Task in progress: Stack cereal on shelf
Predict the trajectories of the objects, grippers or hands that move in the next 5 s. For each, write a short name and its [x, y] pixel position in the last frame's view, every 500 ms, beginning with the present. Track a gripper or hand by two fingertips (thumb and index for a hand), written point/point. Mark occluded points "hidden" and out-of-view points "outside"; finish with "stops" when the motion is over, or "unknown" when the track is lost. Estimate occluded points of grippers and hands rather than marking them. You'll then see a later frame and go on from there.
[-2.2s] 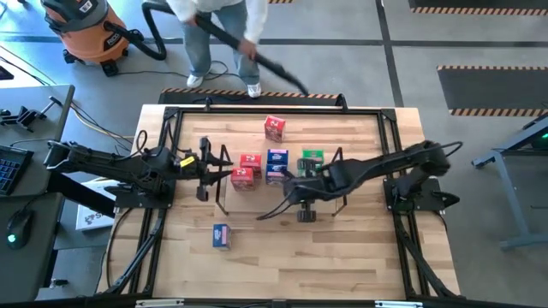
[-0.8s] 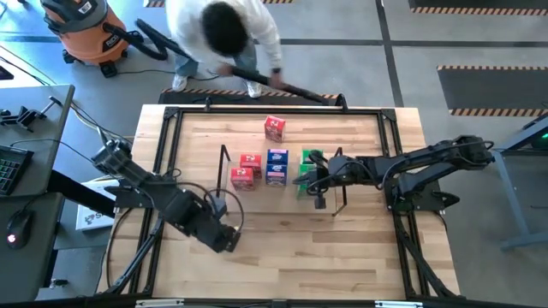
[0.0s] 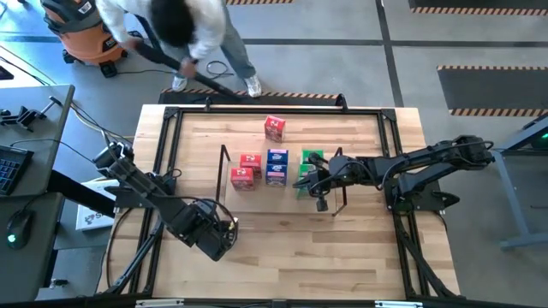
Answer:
blue cereal box: hidden hidden hidden hidden [263, 196] [267, 195] [273, 192] stops
hand on the left: [137, 44]/[131, 50] [135, 31]/[129, 36] [184, 53]/[179, 59] [197, 56]/[192, 61] [179, 39]/[173, 44] [171, 36]/[166, 42] [168, 37]/[164, 43] [158, 30]/[153, 35] [150, 15]/[145, 20] outside outside
hand on the right: [182, 70]/[189, 77] [181, 60]/[188, 67] [226, 76]/[235, 83] [238, 79]/[246, 86] [223, 66]/[231, 73] [213, 66]/[219, 73] [178, 59]/[185, 66] [172, 66]/[178, 72] [172, 65]/[178, 71] [171, 44]/[178, 50] [187, 21]/[195, 26]
robot's left gripper: [208, 232]/[225, 232] [211, 234]/[228, 234] [215, 233]/[230, 236] [225, 233]/[232, 238] [249, 197]/[251, 206] [263, 185]/[263, 194] [268, 183]/[268, 192] [272, 186]/[272, 195] [272, 183]/[272, 196] [275, 175]/[274, 187] [271, 163]/[272, 171]
robot's right gripper: [293, 186]/[293, 186] [293, 186]/[293, 186] [293, 186]/[293, 186] [292, 186]/[292, 186] [297, 192]/[297, 192] [314, 192]/[314, 192] [315, 193]/[315, 193] [315, 193]/[315, 193] [315, 194]/[315, 194] [315, 194]/[315, 194] [313, 182]/[313, 182]

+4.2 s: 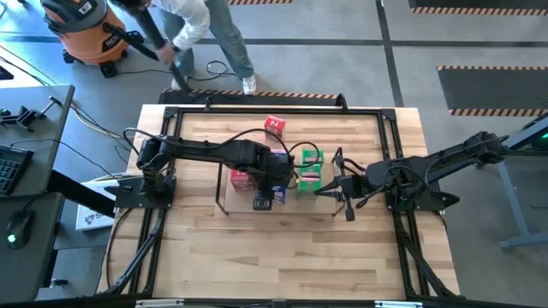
red cereal box: [275, 129] [275, 129] [275, 129] [275, 129] [274, 129] [269, 129] [265, 129] [261, 129] [257, 129] stops
hand on the right: [161, 57]/[168, 64] [177, 35]/[185, 40] [193, 12]/[201, 16] outside outside outside outside outside outside outside outside
gloved hand: outside outside outside outside outside outside [184, 305]/[174, 296] [190, 301]/[181, 290] [197, 298]/[188, 284] [203, 295]/[195, 278] [215, 301]/[208, 287]
robot's left gripper: [272, 183]/[271, 196] [274, 175]/[273, 186] [263, 147]/[265, 153] [259, 126]/[260, 128] [257, 123]/[257, 124] [245, 109]/[245, 109] [244, 112]/[244, 112] [251, 106]/[252, 109] [249, 109]/[250, 110] [251, 108]/[251, 109] [252, 116]/[253, 121]
robot's right gripper: [315, 194]/[315, 194] [315, 193]/[315, 193] [311, 169]/[311, 169] [305, 148]/[305, 148] [292, 133]/[294, 130] [288, 128]/[289, 128] [277, 127]/[277, 127] [269, 125]/[269, 125] [274, 126]/[274, 126] [264, 122]/[264, 122] [280, 120]/[280, 120]

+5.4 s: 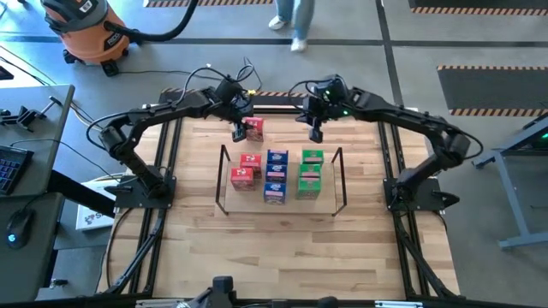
red cereal box: [253, 129] [255, 128] [255, 128] [255, 129] [255, 129] [256, 129] [257, 129] [257, 129] [256, 128] [257, 119] [250, 120]
orange vacuum cleaner: [89, 31] [90, 30] [98, 27] [121, 24] [152, 18] [189, 14] [226, 15] [251, 21] [294, 22] [333, 16] [377, 13]
gloved hand: [214, 305]/[210, 292] [214, 300]/[214, 286] [214, 301]/[214, 287] outside outside [219, 302]/[216, 289] [229, 297]/[226, 281] [225, 294]/[223, 279] [226, 292]/[224, 276] [218, 297]/[217, 282] outside
robot's left gripper: [253, 117]/[254, 127] [255, 115]/[256, 126] [255, 113]/[256, 124] [239, 109]/[240, 110] [245, 120]/[248, 126] [257, 112]/[258, 126] [261, 115]/[260, 128] [258, 115]/[257, 128] [257, 116]/[256, 129] [257, 116]/[257, 124] [245, 110]/[245, 119]
robot's right gripper: [295, 120]/[295, 120] [301, 124]/[301, 124] [301, 123]/[301, 123] [302, 122]/[302, 122] [302, 123]/[302, 123] [301, 124]/[301, 124] [302, 125]/[302, 125] [302, 125]/[302, 125] [302, 126]/[302, 126] [303, 126]/[303, 126] [307, 128]/[307, 128]

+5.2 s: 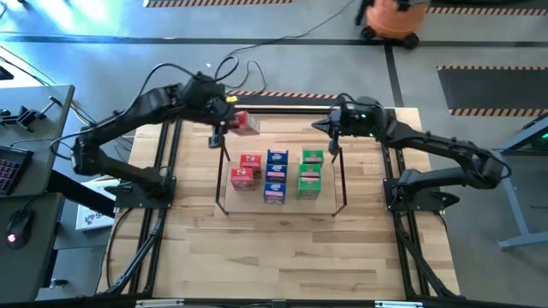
red cereal box: [245, 124] [243, 154] [246, 186] [245, 191] stops
orange vacuum cleaner: [396, 13] [455, 22] [501, 32] [517, 28] [532, 25] [542, 25] hidden hidden hidden hidden hidden
robot's left gripper: [238, 115]/[239, 125] [237, 143]/[236, 153] [245, 182]/[245, 192] [246, 194]/[246, 204] [246, 194]/[246, 205] [246, 190]/[245, 203] [242, 180]/[242, 194] [253, 206]/[252, 211] [254, 212]/[254, 212] [249, 201]/[249, 201] [245, 201]/[245, 201]
robot's right gripper: [311, 126]/[311, 126] [326, 120]/[326, 120] [326, 124]/[326, 124] [324, 131]/[324, 131] [323, 134]/[323, 134] stops

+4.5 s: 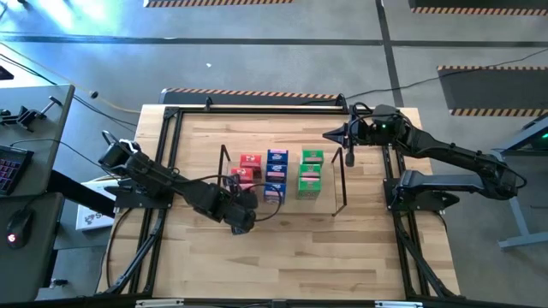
robot's left gripper: [249, 201]/[249, 201] [245, 201]/[245, 201] [256, 175]/[256, 175] [242, 147]/[242, 148] [232, 149]/[232, 149] [221, 149]/[221, 149] [218, 153]/[218, 153] [219, 163]/[219, 163] stops
robot's right gripper: [323, 135]/[323, 135] [323, 136]/[323, 136] [331, 142]/[331, 142] [341, 141]/[341, 141] [348, 143]/[348, 143] [350, 147]/[350, 147] [350, 147]/[350, 147] [350, 144]/[350, 144] stops

